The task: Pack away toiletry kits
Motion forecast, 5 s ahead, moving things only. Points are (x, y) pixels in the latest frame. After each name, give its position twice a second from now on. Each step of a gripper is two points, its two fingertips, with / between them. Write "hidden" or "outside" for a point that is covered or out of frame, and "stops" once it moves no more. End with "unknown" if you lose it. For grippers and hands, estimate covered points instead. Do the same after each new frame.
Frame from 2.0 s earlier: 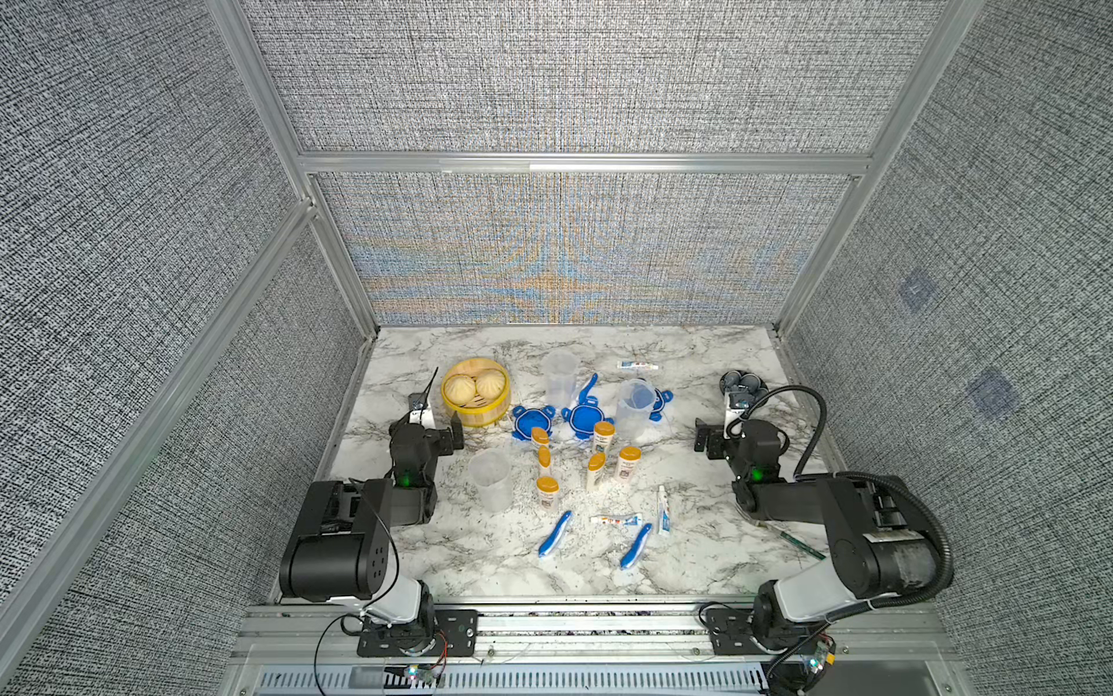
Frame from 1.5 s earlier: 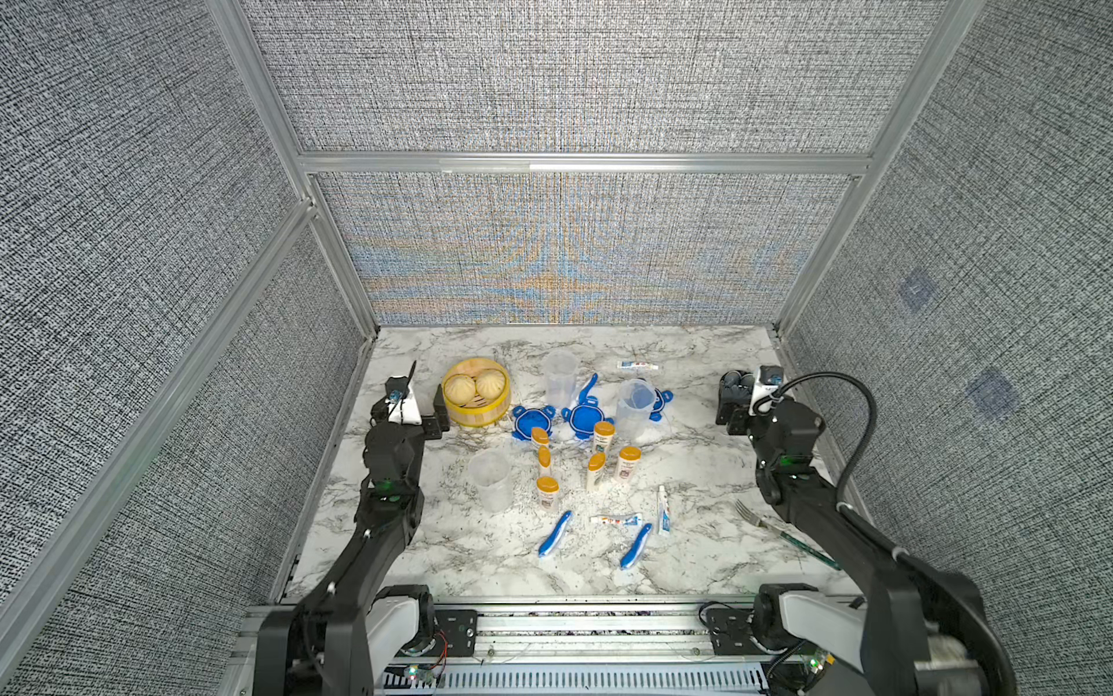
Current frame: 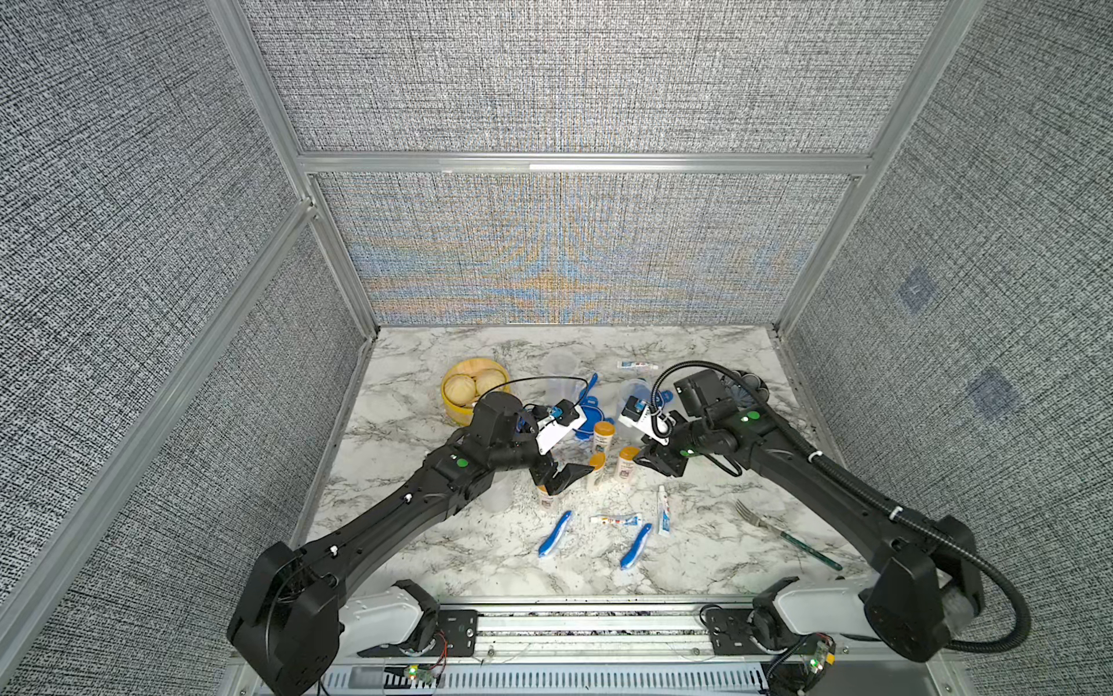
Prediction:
orange-capped white bottle: (628, 463) (628, 463) (627, 462) (629, 453) (643, 414) (653, 383) (649, 386) (638, 398) (637, 401) stops
robot's left gripper: (570, 425)/(592, 468) (565, 427)/(588, 470) (564, 427)/(586, 470) (563, 426)/(586, 469) (568, 415)/(594, 453) (568, 417)/(594, 446) (578, 417)/(601, 443) (581, 422)/(603, 448) (578, 423)/(600, 449) stops
robot's right gripper: (635, 461)/(643, 442) (628, 462)/(634, 441) (625, 460)/(629, 442) (627, 454)/(629, 447) (639, 419)/(642, 410) (657, 369)/(663, 362) (649, 375)/(655, 370) (634, 389)/(639, 384) (631, 394)/(637, 389) (627, 400)/(635, 393) (627, 393)/(639, 383)

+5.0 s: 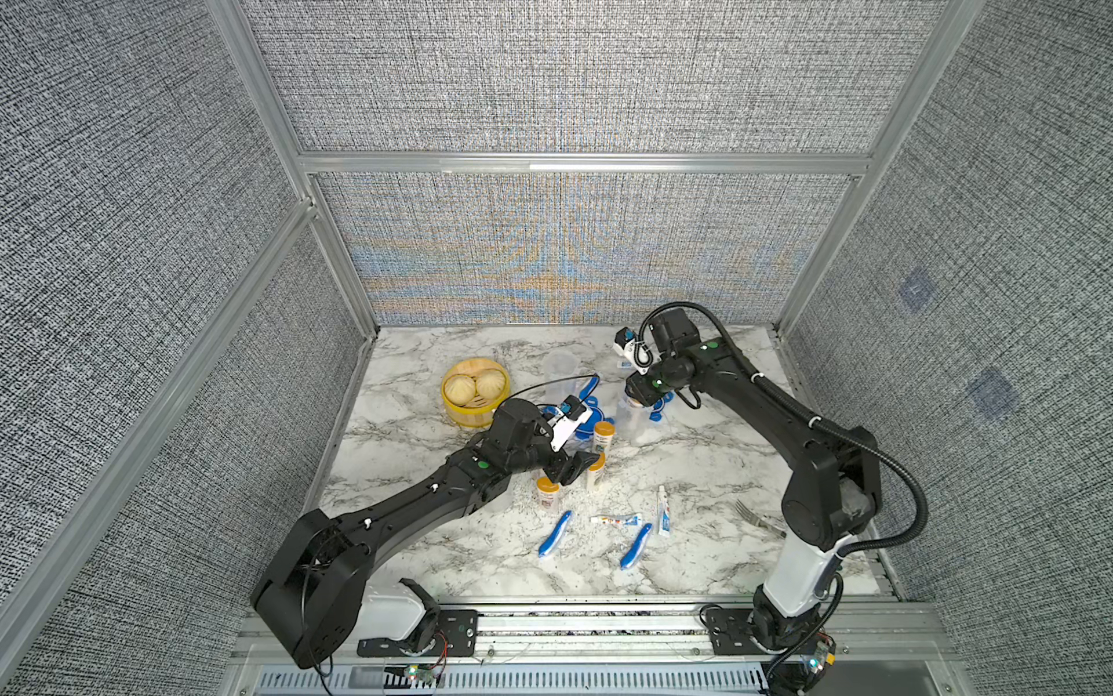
orange-capped white bottle: (595, 468) (600, 454) (605, 440) (610, 426) (637, 388) (631, 387) (628, 391) (628, 398) (628, 402) stops
robot's left gripper: (577, 430)/(597, 457) (593, 446)/(606, 466) (598, 455)/(603, 462) (610, 410)/(617, 418) (644, 369)/(650, 377) (644, 361)/(650, 369) (637, 369)/(643, 376) (637, 379)/(643, 386) (636, 391)/(641, 398) stops
robot's right gripper: (627, 393)/(639, 383) (643, 385)/(658, 376) (656, 394)/(673, 385) (679, 394)/(696, 388) (684, 395)/(701, 390) (690, 398)/(707, 393) (691, 398)/(707, 394) (688, 401)/(705, 397) (686, 403)/(703, 400) stops

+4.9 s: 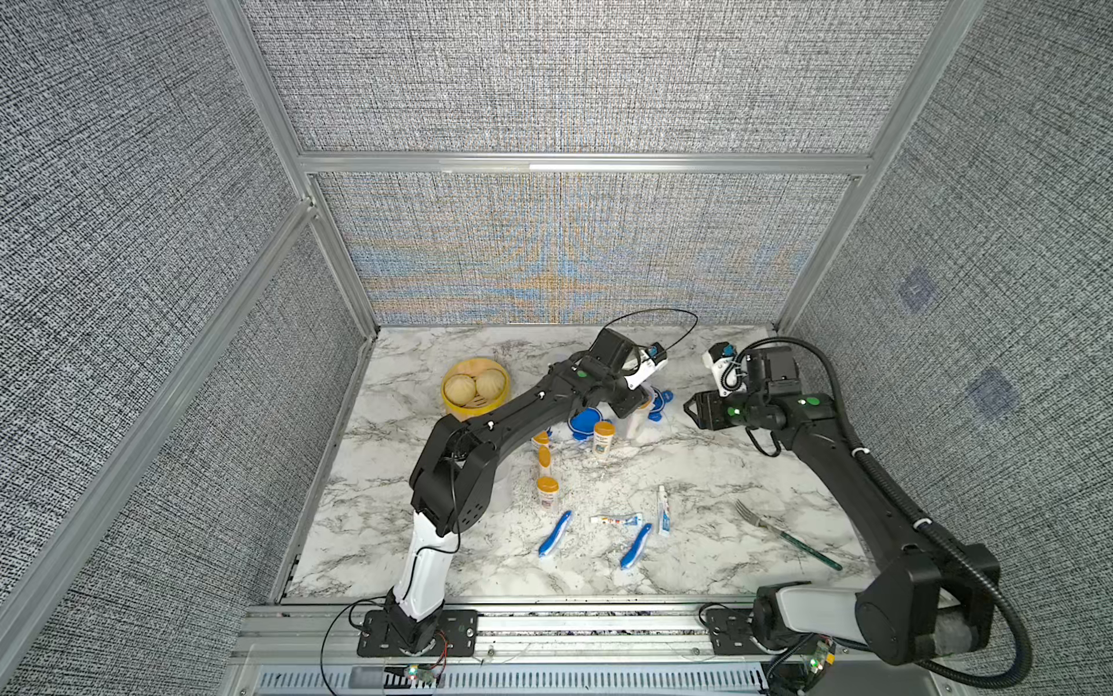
robot's left gripper: (635, 384)/(646, 399) (626, 374)/(645, 396) (602, 394)/(626, 422) (601, 394)/(625, 422) (600, 396)/(623, 424) (599, 396)/(621, 423) (596, 394)/(619, 421) (598, 391)/(624, 413) (593, 402)/(619, 424) (592, 401)/(618, 423) (592, 394)/(619, 414)
robot's right gripper: (685, 408)/(709, 404) (682, 399)/(703, 398) (662, 371)/(677, 363) (647, 365)/(659, 356) (640, 373)/(653, 360) (645, 373)/(649, 369) (654, 367)/(657, 365) (665, 390)/(668, 389) (639, 385)/(642, 383) (629, 384)/(632, 383) (628, 388)/(632, 386)

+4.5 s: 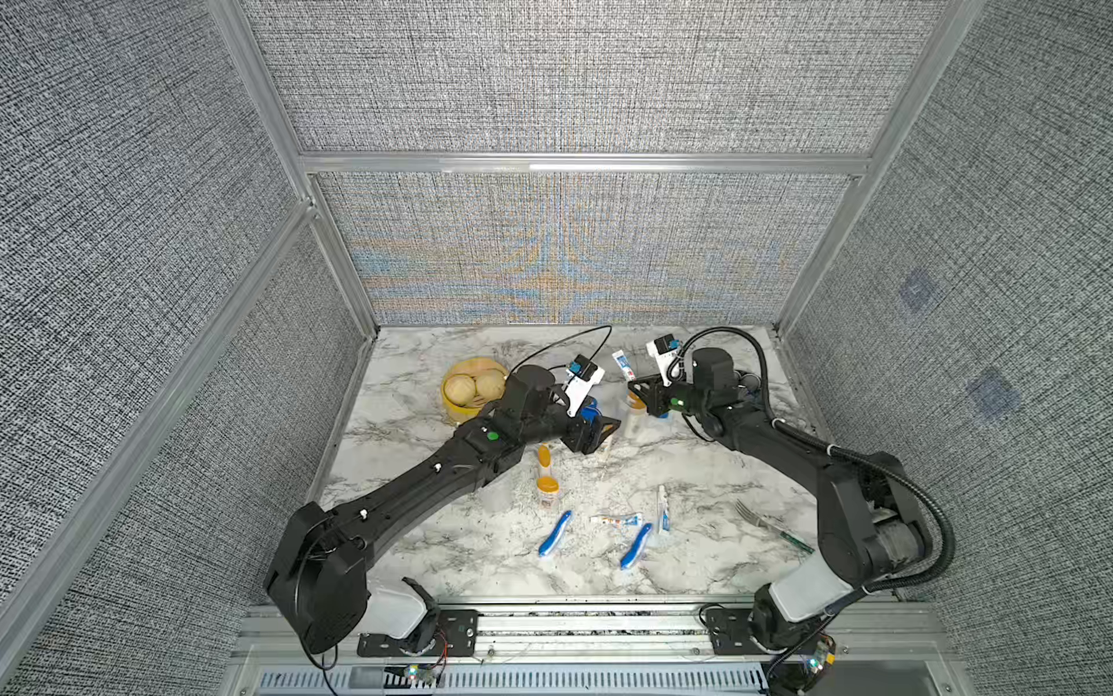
small toothpaste tube: (626, 367) (623, 371) (628, 381) (628, 379) (626, 383) (626, 389) (624, 402) (623, 414) stops
robot's left gripper: (592, 401)/(618, 423) (592, 394)/(619, 414) (604, 356)/(624, 362) (608, 360)/(623, 362) (622, 360)/(623, 360) (628, 362)/(629, 363) (626, 365)/(631, 367) (610, 370)/(629, 380) (587, 413)/(608, 426) (574, 424)/(596, 438) (565, 432)/(587, 447)
robot's right gripper: (629, 384)/(632, 383) (628, 388)/(632, 386) (631, 394)/(634, 392) (630, 391)/(633, 389) (626, 394)/(640, 385) (652, 399)/(673, 392) (659, 409)/(681, 403) (677, 435)/(697, 437) (671, 517)/(688, 521) (651, 538)/(669, 547) (640, 538)/(660, 550)

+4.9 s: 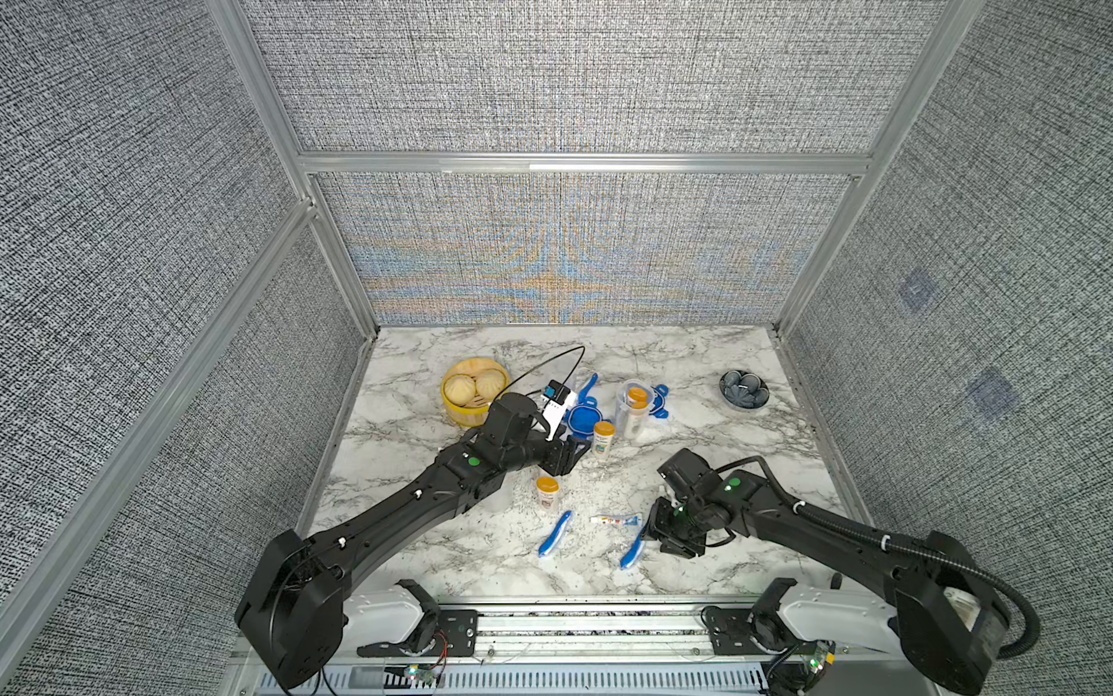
blue folding toothbrush: (635, 546) (635, 546) (639, 544) (645, 557) (651, 582) (652, 586) (652, 586) (651, 588) (654, 555) (660, 478) (659, 415)
small toothpaste tube: (616, 519) (616, 519) (614, 517) (603, 513) (589, 508) stops
robot's right gripper: (641, 538)/(661, 549) (634, 537)/(649, 545) (634, 536)/(640, 539) (659, 487)/(663, 489) (674, 455)/(693, 462) (667, 553)/(692, 565) (654, 566)/(677, 579) (651, 571)/(663, 579) (657, 542)/(663, 547) (668, 466)/(675, 469) (652, 377)/(659, 377)

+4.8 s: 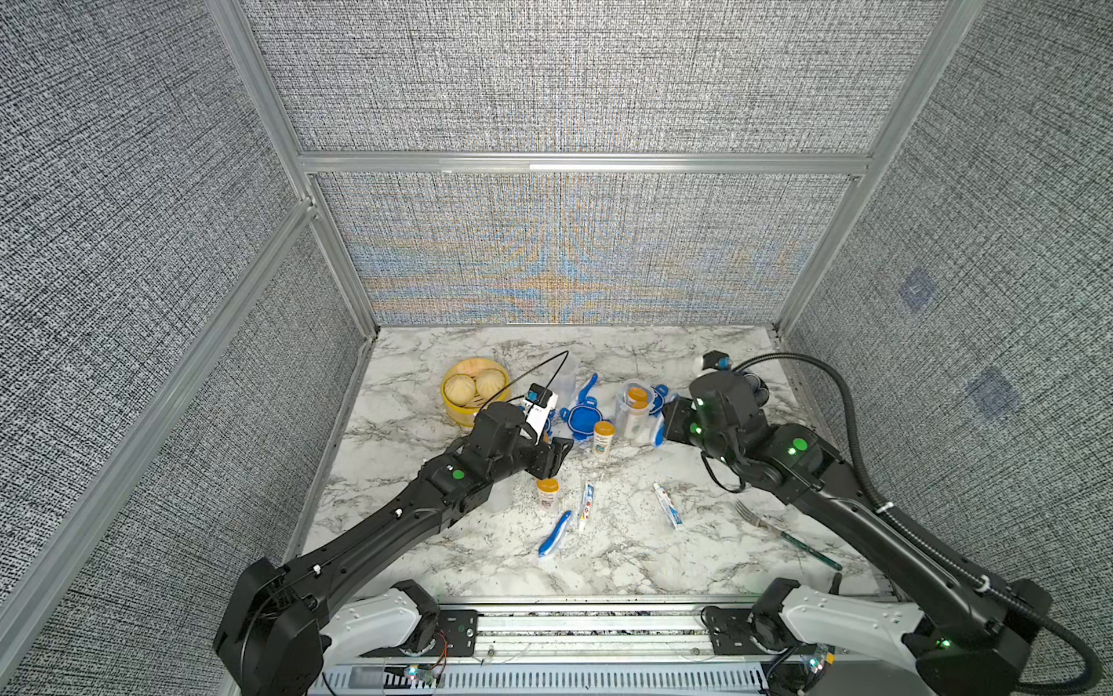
blue folding toothbrush: (663, 423) (652, 403) (642, 384) (631, 395) (624, 418) stops
robot's left gripper: (546, 429)/(572, 443) (545, 428)/(571, 441) (546, 429)/(572, 443) (546, 431)/(572, 444) (546, 430)/(572, 444) (542, 405)/(570, 418) (548, 396)/(576, 408) (564, 385)/(589, 397) (583, 390)/(605, 405) stops
robot's right gripper: (665, 407)/(673, 408) (651, 356)/(658, 357) (634, 363)/(640, 363) (633, 375)/(639, 375) (641, 377)/(664, 377) (680, 377)/(699, 381) (668, 381)/(681, 386) (669, 406)/(681, 413) (666, 413)/(676, 419) (660, 412)/(665, 417) (673, 413)/(674, 414)

